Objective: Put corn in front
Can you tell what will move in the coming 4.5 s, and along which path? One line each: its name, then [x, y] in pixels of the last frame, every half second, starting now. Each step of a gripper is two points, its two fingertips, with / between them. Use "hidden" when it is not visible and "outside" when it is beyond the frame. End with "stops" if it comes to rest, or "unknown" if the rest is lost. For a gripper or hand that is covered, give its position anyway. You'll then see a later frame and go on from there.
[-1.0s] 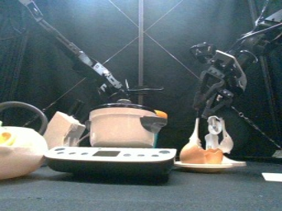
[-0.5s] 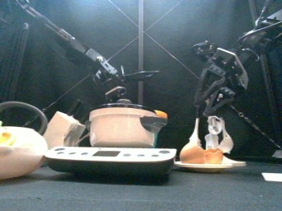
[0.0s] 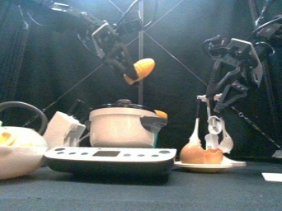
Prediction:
yellow toy corn: [139, 71] [141, 51] [164, 59] [192, 72] [207, 91] [222, 110] [265, 169] [218, 165] [204, 164] [200, 167]
left gripper: [137, 78]/[130, 79] [146, 49]/[136, 63] [178, 54]/[164, 78] [216, 66]/[195, 96] [236, 87]/[210, 117] [255, 108]/[225, 138] [265, 105]/[221, 148] [254, 97]/[205, 136] [231, 84]/[191, 121] [205, 69]/[178, 107]
right gripper: [208, 100]/[217, 112] [211, 96]/[219, 111] [226, 93]/[232, 110] [244, 94]/[249, 112] [252, 97]/[256, 114] [260, 101]/[263, 116] [262, 101]/[265, 117] [277, 98]/[278, 116] outside outside

